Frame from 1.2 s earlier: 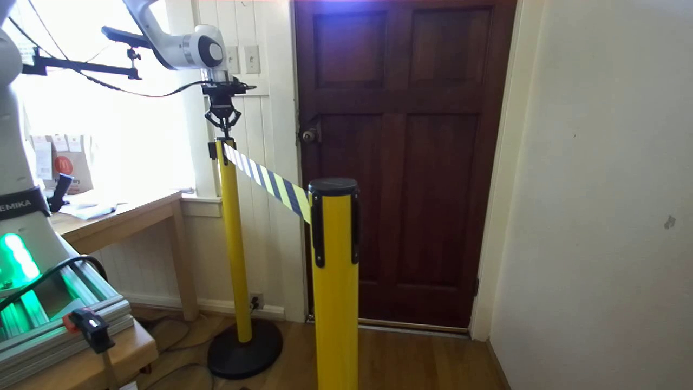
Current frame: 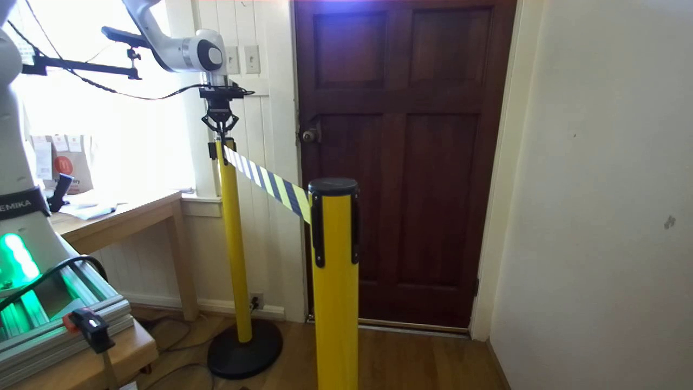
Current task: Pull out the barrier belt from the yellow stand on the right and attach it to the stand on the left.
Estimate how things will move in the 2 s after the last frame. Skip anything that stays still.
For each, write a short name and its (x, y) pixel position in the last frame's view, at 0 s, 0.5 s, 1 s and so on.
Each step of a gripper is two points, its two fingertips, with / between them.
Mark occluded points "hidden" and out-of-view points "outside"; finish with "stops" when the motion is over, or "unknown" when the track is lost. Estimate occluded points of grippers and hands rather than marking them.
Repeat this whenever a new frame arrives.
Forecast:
gripper: (224, 142)/(224, 142) (224, 144)/(224, 144) (223, 137)/(223, 137) (202, 111)/(188, 110) (164, 65)/(131, 63)

